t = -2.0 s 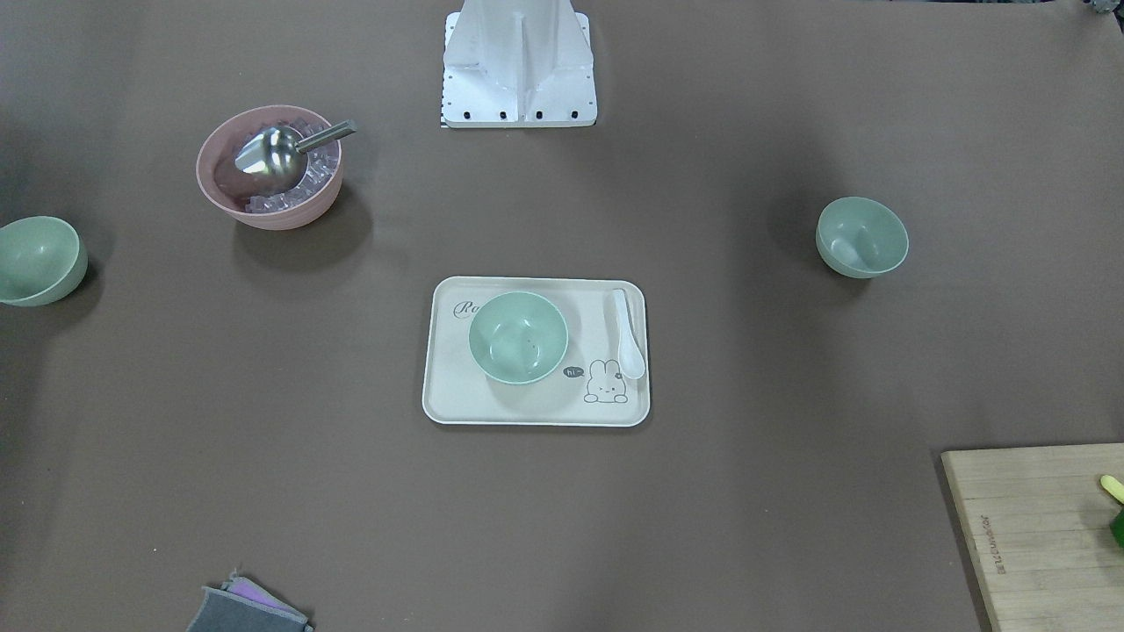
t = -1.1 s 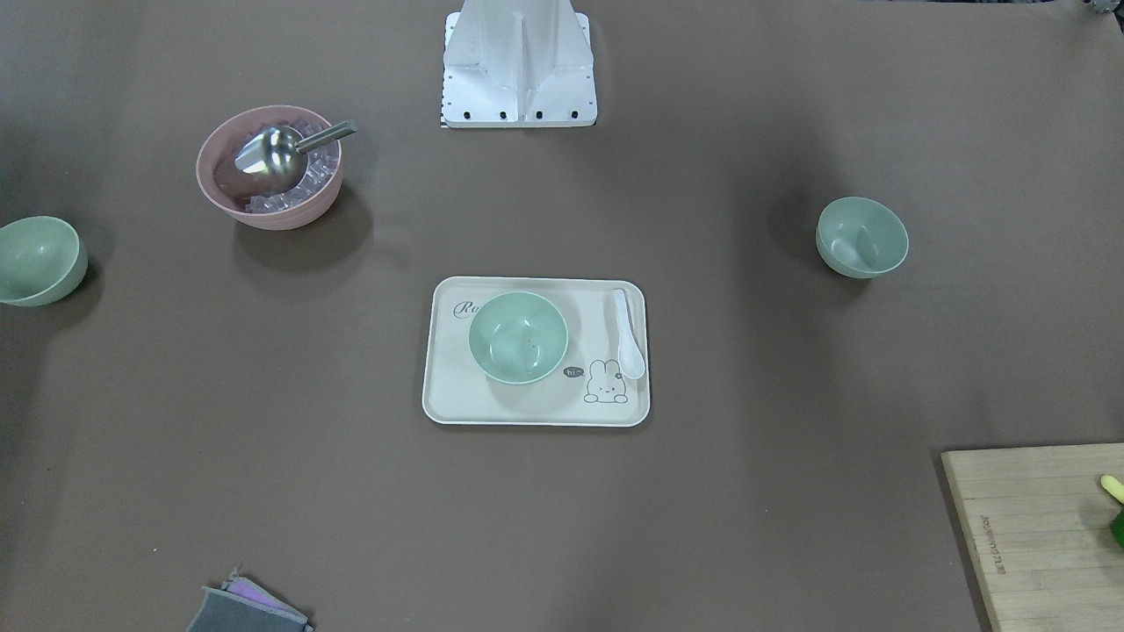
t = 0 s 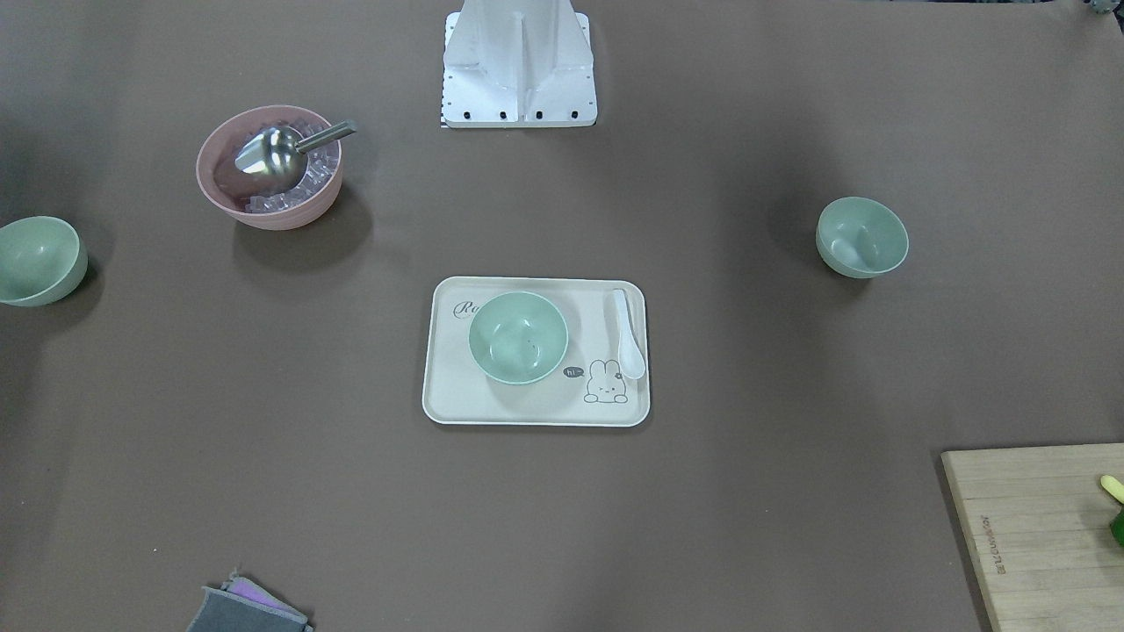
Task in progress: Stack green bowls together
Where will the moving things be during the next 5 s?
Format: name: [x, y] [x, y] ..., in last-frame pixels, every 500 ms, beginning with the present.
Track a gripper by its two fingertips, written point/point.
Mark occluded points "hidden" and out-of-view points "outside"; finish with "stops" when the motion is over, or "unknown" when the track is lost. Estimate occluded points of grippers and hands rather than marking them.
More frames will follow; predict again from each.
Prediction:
green bowl: [37, 260] [37, 260] [37, 260] [37, 260] [37, 260] [39, 261] [41, 263] [90, 272] [203, 293] [315, 314] [409, 307]
robot's left gripper: outside outside outside outside outside outside outside outside outside outside/[1074, 208] [1078, 229]/[1020, 213]
robot's right gripper: outside outside outside outside outside [3, 274]/outside [12, 270]/outside [4, 272]/[2, 273] [64, 306]/[61, 307] [239, 337]/[237, 337] [412, 281]/[409, 281]

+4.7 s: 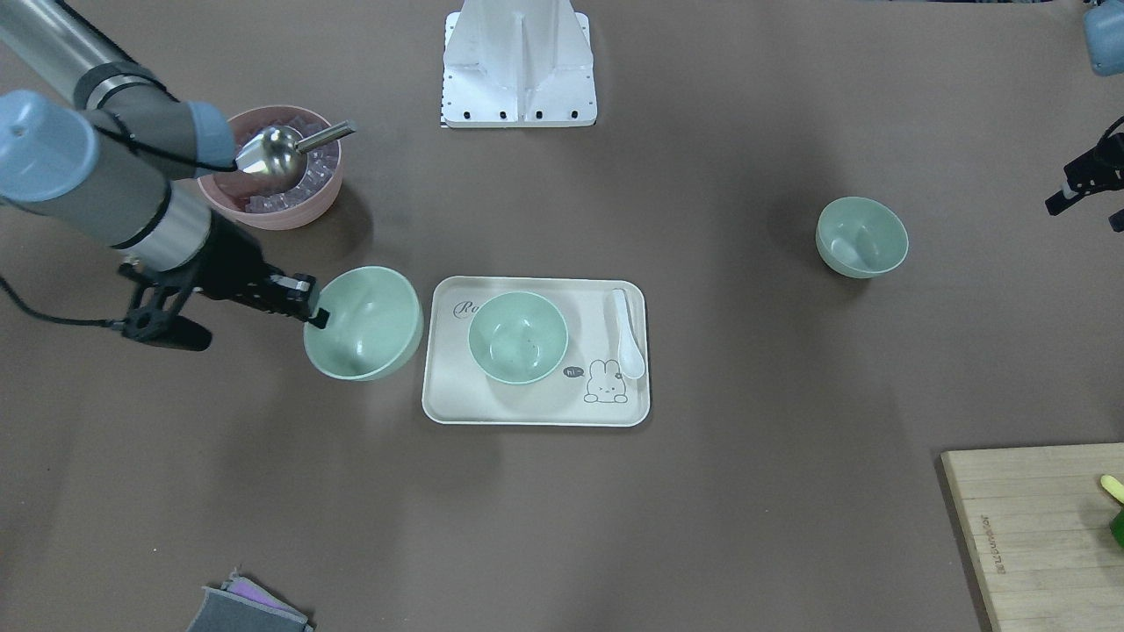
green bowl: [364, 323] [443, 295] [503, 283] [507, 302] [506, 311] [509, 315] [513, 319] [517, 324] stops
green bowl: [862, 237] [862, 237] [862, 237] [862, 237] [862, 237] [845, 231] [828, 226] [806, 221] [755, 218] [657, 247] [577, 274]
robot's left gripper: [1110, 226]/[1051, 210] [1041, 233]/[983, 218] [985, 223]/[931, 210] [942, 227]/[892, 214] [924, 238]/[883, 227] [899, 239]/[884, 235] [882, 232]/[880, 232] [847, 229]/[845, 228] [796, 227]/[794, 226] [714, 244]/[712, 244] [615, 278]/[613, 278]
robot's right gripper: [321, 324]/[319, 324] [442, 266]/[440, 266] [461, 285]/[458, 284] [463, 304]/[460, 303] [462, 308]/[459, 308] [464, 313]/[461, 313] [471, 322]/[468, 322] [473, 321]/[470, 321] [483, 324]/[467, 322] [467, 322]/[410, 316] [347, 310]/[286, 307]

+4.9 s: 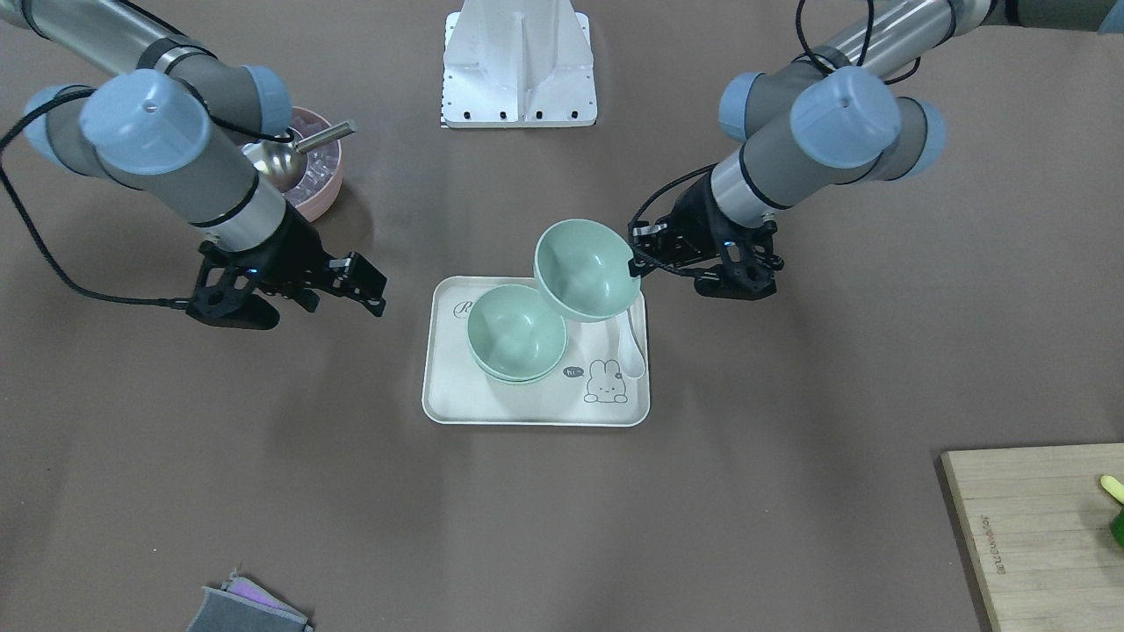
green bowl: [587, 269] [554, 286] [521, 304] [515, 314] [520, 321] stops
robot's left gripper: [638, 270]/[636, 270] [574, 291]/[572, 291] [562, 302]/[561, 302] [563, 311]/[561, 311] [583, 319]/[551, 317] [676, 309]/[616, 304] [882, 288]/[824, 272] [1077, 256]/[1012, 235] outside/[1081, 202] outside/[1092, 185] outside/[1097, 183]
robot's right gripper: [384, 313]/[323, 309] [271, 302]/[210, 303] [190, 292]/[128, 296] [147, 285]/[83, 291] [145, 286]/[81, 292] [131, 290]/[68, 295] [31, 296]/outside outside outside outside outside

